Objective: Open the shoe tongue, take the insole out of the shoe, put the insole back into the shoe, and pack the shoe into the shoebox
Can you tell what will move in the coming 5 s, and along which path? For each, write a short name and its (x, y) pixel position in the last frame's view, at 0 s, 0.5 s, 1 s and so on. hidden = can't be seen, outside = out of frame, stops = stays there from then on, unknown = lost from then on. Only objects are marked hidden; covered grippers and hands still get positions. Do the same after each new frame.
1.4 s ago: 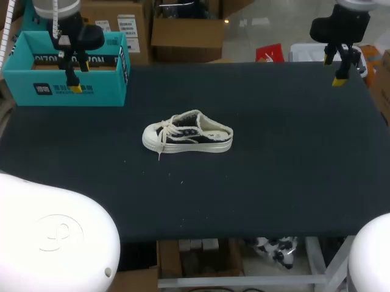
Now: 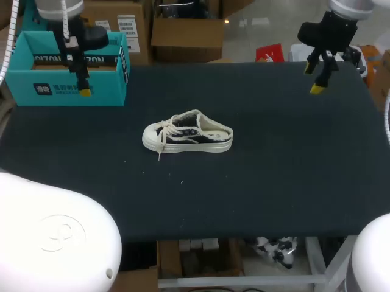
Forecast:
robot's left gripper: (87, 82) (98, 88) (99, 87) (121, 93) (133, 100) (144, 103) (151, 105) (158, 107) (162, 108) (162, 109) (164, 110)
robot's right gripper: (313, 79) (283, 97) (282, 96) (265, 106) (251, 120) (247, 125) (247, 128) (236, 136) (228, 138) (221, 138) (219, 138)

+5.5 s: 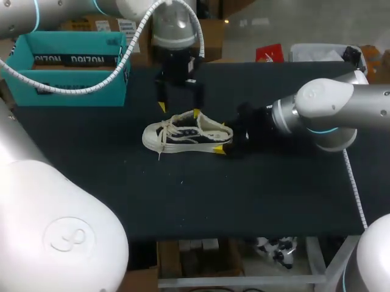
robot's left gripper: (180, 109) (189, 116) (190, 118) (185, 116) (161, 120) (155, 120) (166, 98) (178, 99) (181, 100) (186, 114) (186, 127)

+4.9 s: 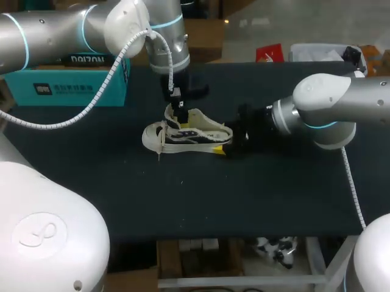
blue and white insole: (193, 136) (193, 136) (193, 136) (193, 136) (193, 136) (193, 136) (193, 135) (194, 133) (195, 132) (196, 130) (202, 122)
robot's left gripper: (186, 124) (189, 134) (190, 141) (190, 143) (189, 142) (190, 140) (191, 133) (194, 129) (197, 126) (202, 123) (199, 116)

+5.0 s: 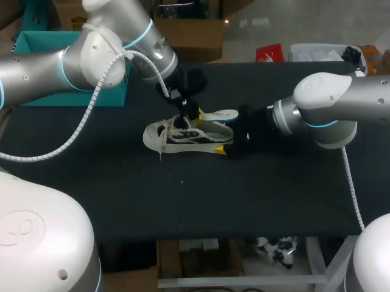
black and white canvas shoe: (188, 134) (188, 133) (188, 133) (188, 133) (188, 133) (188, 133) (188, 133) (189, 134) (196, 132) (199, 134) (200, 137)
blue and white insole: (202, 122) (206, 108) (202, 100) (178, 105) (148, 115) (131, 122) (128, 123) (130, 119) (144, 101) (154, 89) (163, 79)
robot's left gripper: (199, 116) (206, 101) (205, 88) (179, 89) (145, 105) (126, 113) (123, 115) (125, 111) (137, 94) (159, 74) (167, 67)
robot's right gripper: (220, 139) (221, 139) (234, 134) (226, 114) (209, 108) (202, 114) (199, 113) (199, 114) (202, 112) (208, 122) (209, 125)

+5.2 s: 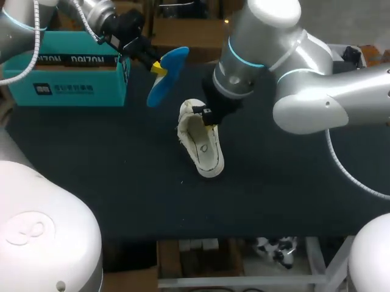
blue and white insole: (166, 75) (161, 79) (162, 83) (165, 87) (172, 86) (185, 84) (192, 100) (200, 115) (206, 130) (210, 141) (212, 144)
robot's left gripper: (165, 66) (161, 69) (159, 73) (161, 78) (166, 77) (183, 72) (190, 86) (198, 102) (207, 118) (213, 126) (216, 130)
robot's right gripper: (211, 125) (217, 123) (222, 119) (227, 122) (235, 123) (242, 124) (242, 130) (241, 131) (231, 137) (228, 138) (231, 140)

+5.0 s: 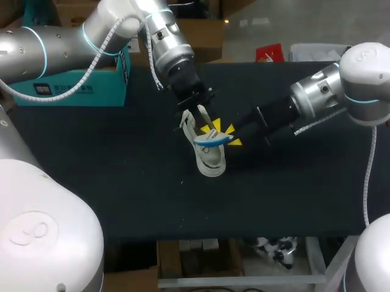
blue and white insole: (212, 144) (213, 144) (215, 144) (219, 142) (220, 151) (218, 151) (216, 150) (215, 151) (213, 152) (211, 153) (209, 153)
robot's left gripper: (216, 130) (216, 129) (219, 130) (207, 121) (183, 107) (182, 107) (178, 112) (179, 113) (190, 129) (200, 141) (204, 142)
robot's right gripper: (231, 140) (229, 137) (230, 137) (232, 138) (232, 140) (228, 139) (226, 140) (226, 140) (224, 145) (223, 150) (221, 149)

